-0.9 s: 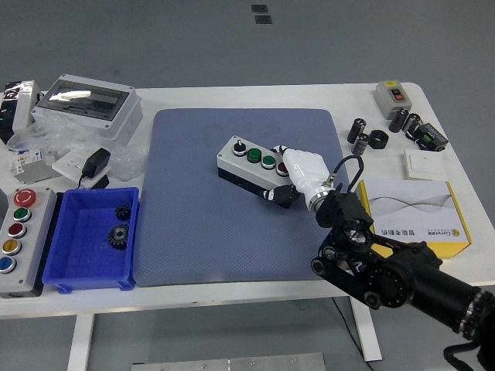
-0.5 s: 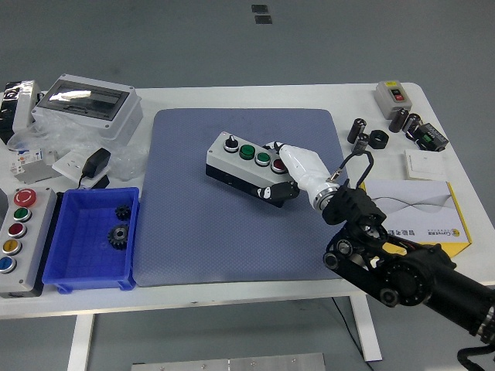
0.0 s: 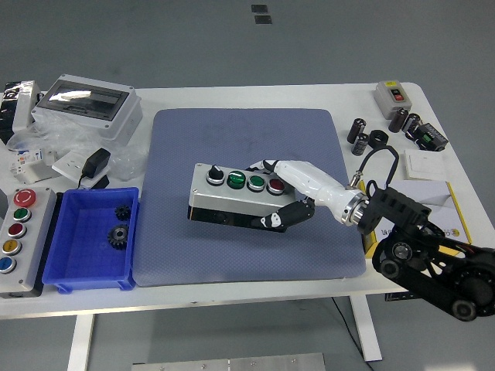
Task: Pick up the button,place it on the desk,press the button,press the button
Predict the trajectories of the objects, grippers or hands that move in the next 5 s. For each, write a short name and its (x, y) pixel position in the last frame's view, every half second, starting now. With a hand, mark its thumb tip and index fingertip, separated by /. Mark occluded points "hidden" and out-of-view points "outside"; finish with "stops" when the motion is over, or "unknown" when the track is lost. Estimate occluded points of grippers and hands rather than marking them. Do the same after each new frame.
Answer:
grey four-button control box: (241, 198) (244, 213) (249, 215) (254, 214) (258, 210) stops
white five-fingered robot hand: (254, 222)/(248, 169) (258, 235)/(246, 186) (263, 236)/(251, 188) (267, 234)/(256, 187) (271, 226)/(253, 181) (274, 223)/(258, 182) (278, 225)/(262, 182) (299, 192)/(289, 145) (335, 206)/(315, 162) (316, 216)/(289, 189) (312, 217)/(286, 195)

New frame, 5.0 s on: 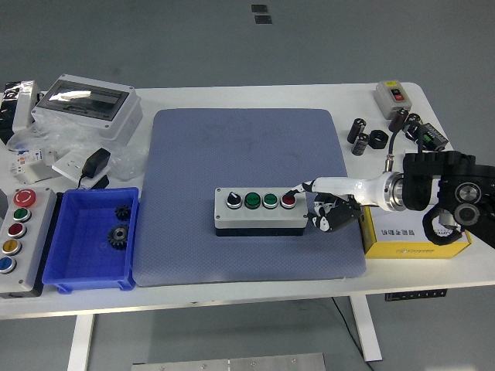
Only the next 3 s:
white five-fingered robot hand: (312, 217)/(286, 195) (318, 227)/(296, 199) (289, 170)/(265, 141) (340, 118)/(340, 66) (364, 91)/(370, 70) (364, 94)/(371, 73) (346, 95)/(352, 75)

